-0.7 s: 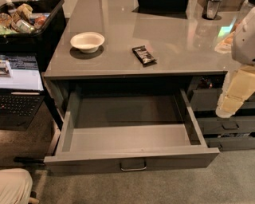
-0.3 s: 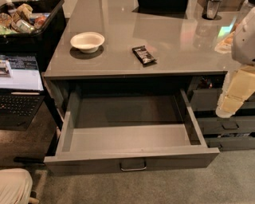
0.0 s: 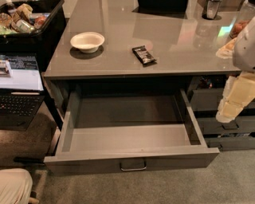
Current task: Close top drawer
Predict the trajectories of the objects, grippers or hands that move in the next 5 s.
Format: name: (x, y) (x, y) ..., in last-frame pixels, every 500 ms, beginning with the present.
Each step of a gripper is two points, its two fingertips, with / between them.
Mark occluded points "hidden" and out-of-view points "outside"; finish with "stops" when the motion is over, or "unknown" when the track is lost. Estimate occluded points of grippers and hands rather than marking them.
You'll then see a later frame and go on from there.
grey drawer with metal handle: (131, 131) (131, 131) (131, 131) (131, 131) (131, 131) (131, 131) (130, 130) (130, 127) (130, 123) (129, 118) (128, 111)
robot gripper with yellow fingers: (218, 54)/(222, 120) (206, 85)/(208, 139) (197, 118)/(198, 148) (187, 146)/(188, 154) (174, 163)/(174, 167) (164, 166)/(165, 171) (160, 165)/(161, 170) (159, 161)/(160, 166) (162, 153)/(162, 162) (166, 140)/(164, 161) (171, 125)/(166, 159)

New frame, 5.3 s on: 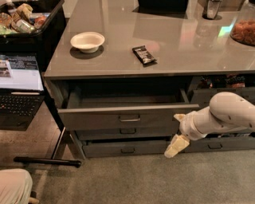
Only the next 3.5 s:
grey drawer with metal handle: (128, 107) (128, 106) (127, 106) (127, 106) (127, 106) (127, 106) (127, 104) (127, 101)
robot gripper with yellow fingers: (175, 116)/(167, 155) (180, 117)/(170, 154) (182, 117)/(171, 153) (179, 119)/(169, 150) (164, 120)/(161, 137) (159, 117)/(158, 124) (159, 110)/(156, 123) (162, 101)/(155, 128)

